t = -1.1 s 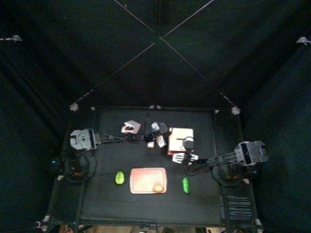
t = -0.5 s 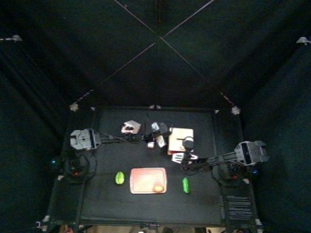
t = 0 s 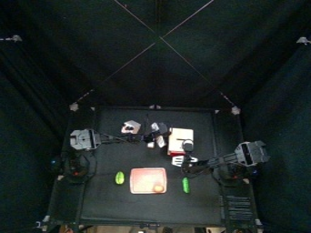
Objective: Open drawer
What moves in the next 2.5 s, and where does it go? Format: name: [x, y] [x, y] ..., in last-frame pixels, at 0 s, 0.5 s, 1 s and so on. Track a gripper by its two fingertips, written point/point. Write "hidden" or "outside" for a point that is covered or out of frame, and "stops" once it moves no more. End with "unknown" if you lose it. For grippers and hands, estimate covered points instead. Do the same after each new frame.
wooden drawer with red front: [180, 146] [181, 151] [181, 155] [181, 159] stops
right gripper: [180, 158]/[184, 158] [180, 163]/[183, 163] [180, 167]/[184, 167] [180, 170]/[184, 170] [180, 171]/[184, 171] [178, 172]/[184, 172]

